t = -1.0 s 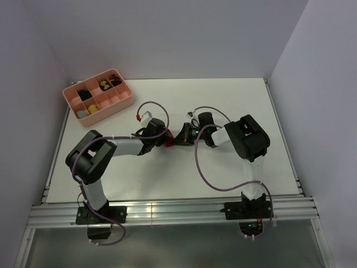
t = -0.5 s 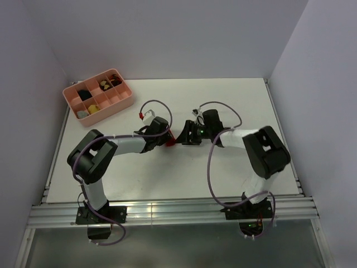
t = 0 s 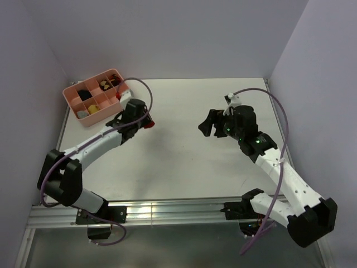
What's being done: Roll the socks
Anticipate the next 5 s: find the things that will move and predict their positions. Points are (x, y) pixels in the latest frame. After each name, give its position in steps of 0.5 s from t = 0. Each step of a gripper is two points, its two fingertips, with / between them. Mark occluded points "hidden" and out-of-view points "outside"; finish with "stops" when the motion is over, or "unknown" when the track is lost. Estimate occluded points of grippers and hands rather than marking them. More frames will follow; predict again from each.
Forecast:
red rolled sock: (148, 122) (110, 92) (107, 96) (105, 100) (104, 102) (103, 102) stops
robot's left gripper: (143, 119)/(148, 116) (105, 90)/(109, 86) (100, 92)/(104, 89) (96, 95)/(100, 92) (100, 103)/(104, 100) (102, 104)/(106, 101) (98, 104)/(106, 99) (92, 98)/(99, 94) (68, 77)/(81, 67) (11, 105)/(36, 88) (9, 143)/(30, 123)
robot's right gripper: (200, 126)/(214, 125) (215, 117)/(234, 118) (212, 118)/(229, 119) (211, 119)/(228, 119) (211, 119)/(228, 119) (211, 119)/(228, 119) (211, 121)/(227, 121) (212, 120)/(228, 121) (224, 112)/(243, 113) (273, 114)/(297, 119) (277, 123)/(302, 129)

